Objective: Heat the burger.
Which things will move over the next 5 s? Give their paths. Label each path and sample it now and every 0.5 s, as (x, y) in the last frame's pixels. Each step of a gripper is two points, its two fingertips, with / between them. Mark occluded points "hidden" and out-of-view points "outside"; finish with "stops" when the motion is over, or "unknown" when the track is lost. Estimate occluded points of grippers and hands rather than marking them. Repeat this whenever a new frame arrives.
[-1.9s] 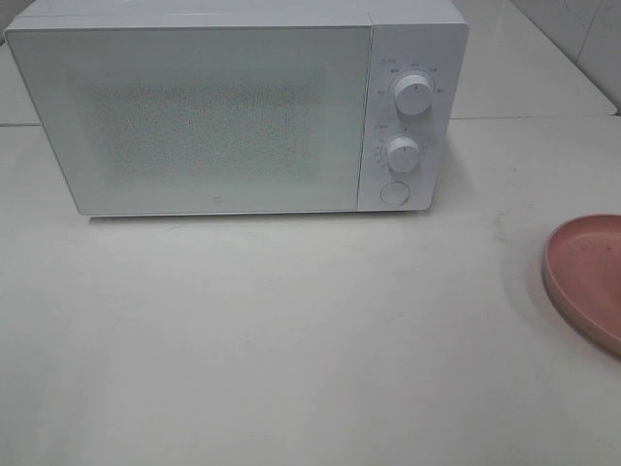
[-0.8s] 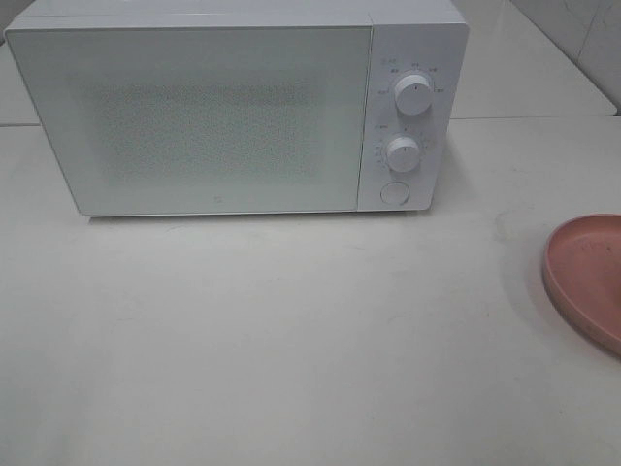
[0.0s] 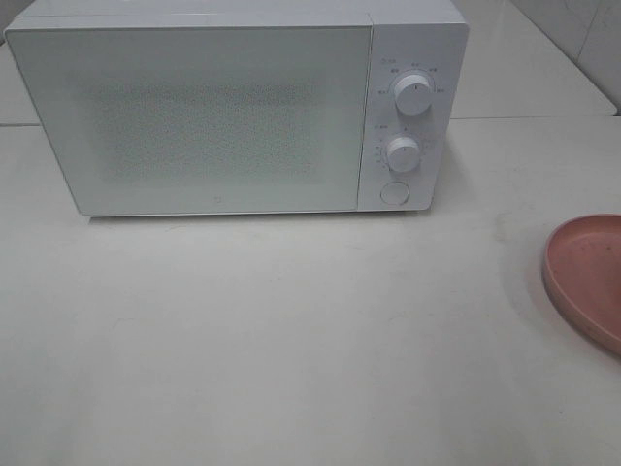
black robot gripper: outside outside outside (569, 115)/(619, 115) (509, 157)/(572, 157) (454, 194)/(527, 194) (446, 196)/(510, 210) (469, 197)/(500, 225) (479, 213)/(486, 227) (458, 217)/(463, 227) (437, 221)/(440, 227)

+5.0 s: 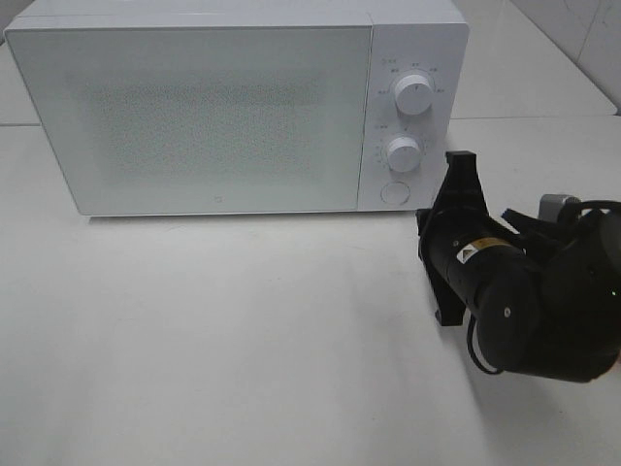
white microwave door: (204, 120) (204, 120) (204, 120) (204, 120) (204, 120) (196, 129) (158, 175) (124, 210) (117, 215) stops
black robot gripper: (437, 221)/(440, 227) (410, 209)/(413, 215) (403, 201)/(405, 207) (403, 198)/(405, 203) (398, 195)/(400, 200) (394, 193)/(396, 198) (392, 192)/(394, 197) (392, 191)/(394, 196) (394, 193)/(396, 198) (396, 212)/(400, 217) (431, 243)/(436, 248)

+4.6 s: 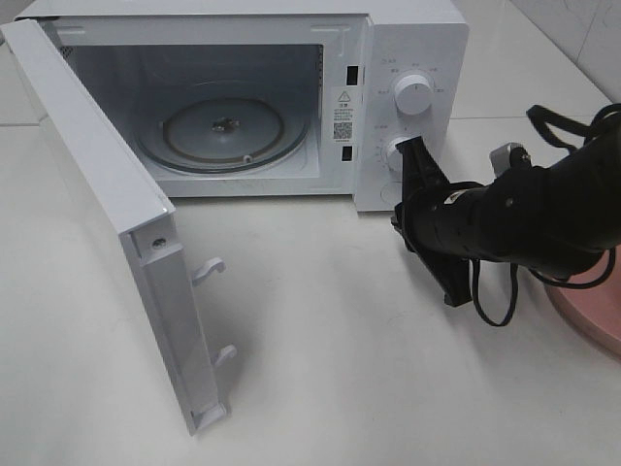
black robot gripper: (397, 217)/(401, 222) (439, 249)/(445, 254) (481, 282)/(489, 286) (501, 293)/(542, 286) (521, 304)/(596, 286) (522, 301)/(613, 276) (518, 291)/(605, 267) (524, 298)/(599, 278) (533, 306)/(586, 292) (550, 305)/(565, 297) (557, 299)/(572, 291)

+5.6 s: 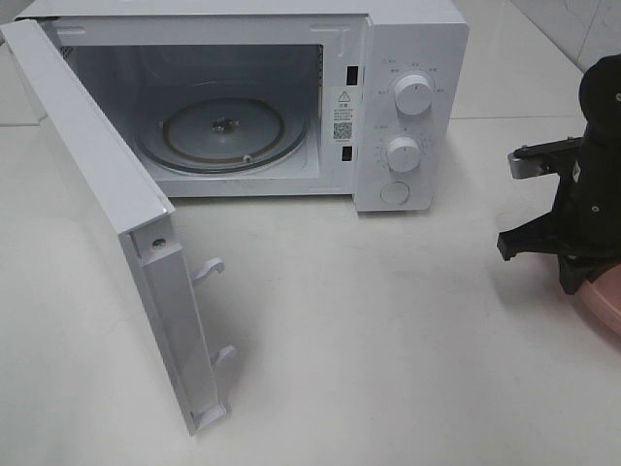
pink plate: (619, 278) (619, 283) (619, 275) hidden (619, 261) (619, 271) (595, 262) (570, 253) (536, 248) (482, 259) (440, 269)
burger: hidden hidden hidden hidden hidden hidden hidden hidden (551, 193) (484, 194) (430, 196)
black robot gripper: (570, 293)/(582, 285) (578, 308)/(592, 299) (579, 310)/(592, 300) (602, 323)/(610, 312) (609, 323)/(616, 312) (619, 351)/(619, 339) (612, 343)/(612, 330) (602, 335)/(604, 321) (585, 332)/(587, 317) (545, 343)/(547, 328) (511, 348)/(514, 334)

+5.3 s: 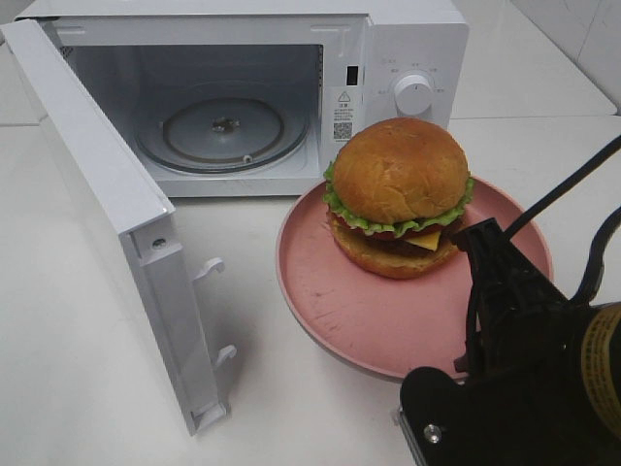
pink plate: (414, 275) (394, 256) (387, 260) (383, 272) (351, 249) (303, 216) (270, 197) (241, 186) (219, 173) (210, 156) (209, 139)
burger: (398, 198) (377, 185) (365, 194) (355, 210) (328, 191) (290, 159) (261, 141) (231, 132) (207, 124) (202, 109) (204, 94)
black robot gripper: (491, 351)/(494, 337) (478, 315)/(481, 302) (480, 306)/(482, 293) (482, 312)/(484, 299) (445, 286)/(447, 273) (390, 247)/(392, 235) (352, 224)/(354, 213) (317, 209)/(319, 198) (289, 194)/(291, 183) (272, 179)/(274, 168) (261, 163)/(263, 153)

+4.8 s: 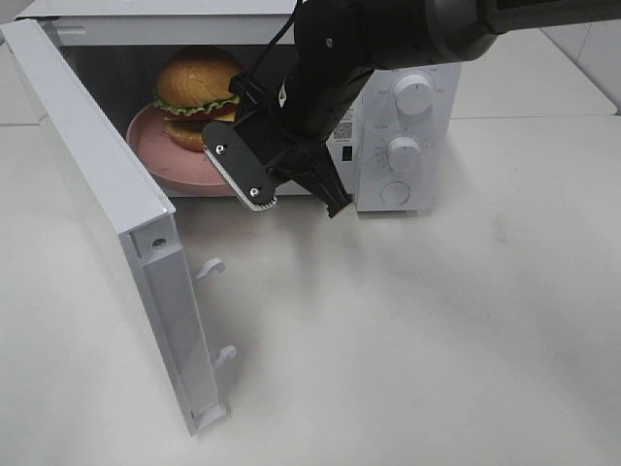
pink plate: (207, 146) (210, 132) (215, 127) stops
burger: (202, 99) (206, 89) (211, 87) stops
black robot gripper: (264, 170)/(266, 159) (257, 156)/(258, 146) (253, 154)/(255, 144) (249, 153)/(251, 144) (243, 157)/(243, 139) (248, 171)/(245, 124) (264, 185)/(259, 109) (289, 203)/(289, 108) (326, 211)/(329, 111) (389, 222)/(410, 129) (437, 231)/(475, 146)

